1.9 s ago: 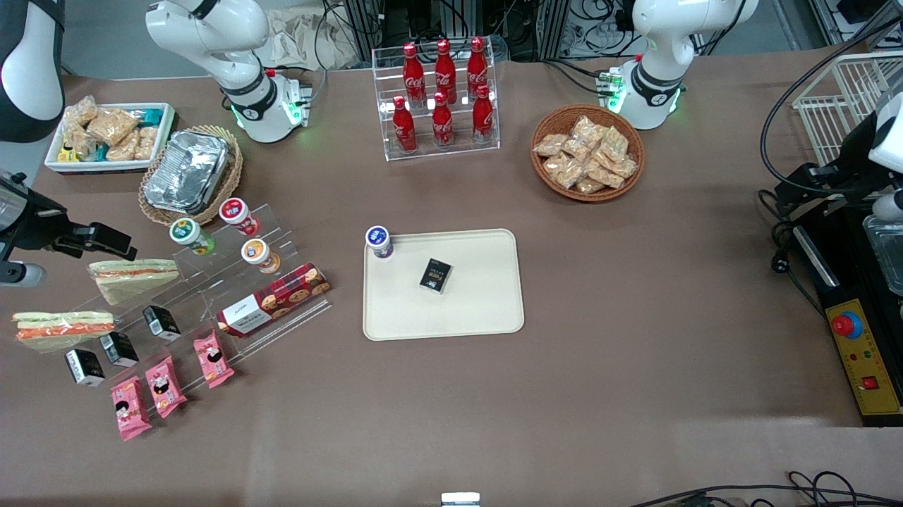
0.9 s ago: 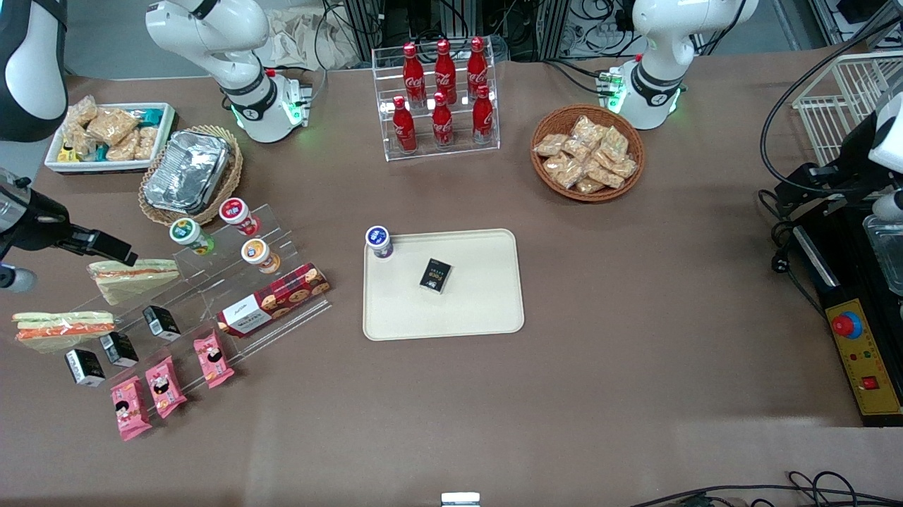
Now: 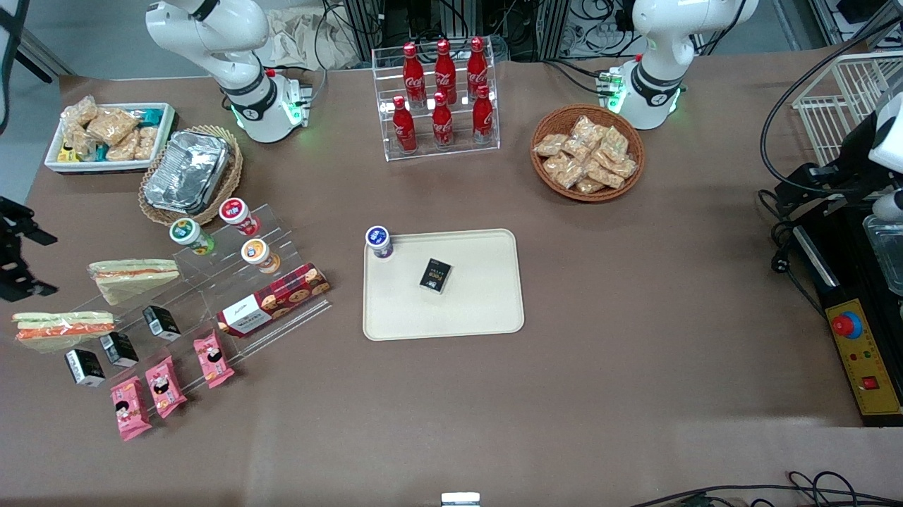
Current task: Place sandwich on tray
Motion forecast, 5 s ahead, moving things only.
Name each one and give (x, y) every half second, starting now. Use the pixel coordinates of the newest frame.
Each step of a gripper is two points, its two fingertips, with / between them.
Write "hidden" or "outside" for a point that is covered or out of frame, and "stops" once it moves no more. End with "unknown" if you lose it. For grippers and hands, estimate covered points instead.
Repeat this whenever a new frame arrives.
wrapped sandwich: (63, 330) (63, 330) (63, 330) (64, 330) (64, 330) (64, 332) (58, 337) (30, 347) (57, 337) (108, 315) (191, 295)
gripper: (54, 246)/(52, 292) (38, 266)/(15, 313) (39, 293)/(16, 339) (52, 299)/(37, 342) (58, 308)/(44, 350) (70, 318)/(62, 350) (65, 334)/(61, 350) (19, 348)/(15, 359) (55, 338)/(53, 348) (113, 314)/(120, 319) (207, 292)/(217, 294)

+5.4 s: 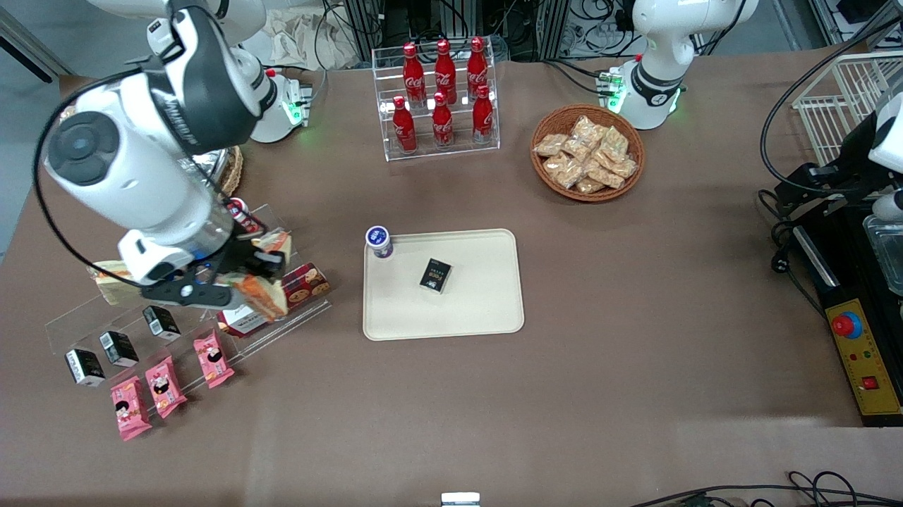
wrapped sandwich: (262, 280) (340, 268) (417, 256) (483, 248) (462, 281) (445, 307) (442, 315) stops
gripper: (264, 279)/(275, 279) (333, 267)/(344, 265) (405, 248)/(415, 244) (468, 252)/(475, 246) (463, 290)/(466, 283) (447, 315)/(447, 307) (444, 323)/(444, 316) (443, 322)/(443, 315) (447, 329)/(448, 301) (443, 333)/(447, 296) (427, 327)/(438, 287)

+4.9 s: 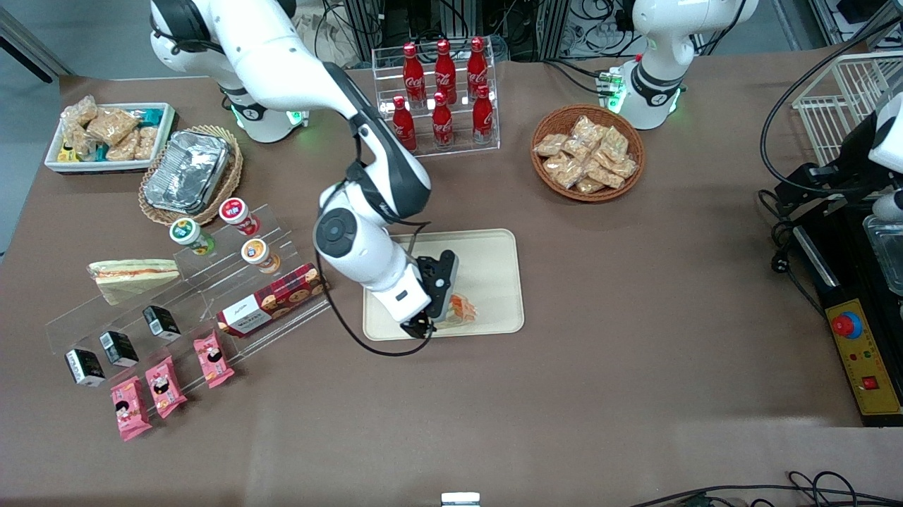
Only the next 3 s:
gripper: (433, 328)/(443, 288) (355, 327)/(374, 281) (250, 304)/(287, 259) (110, 284)/(161, 247) (61, 252)/(118, 230) (55, 236)/(108, 229) (53, 214)/(105, 211)

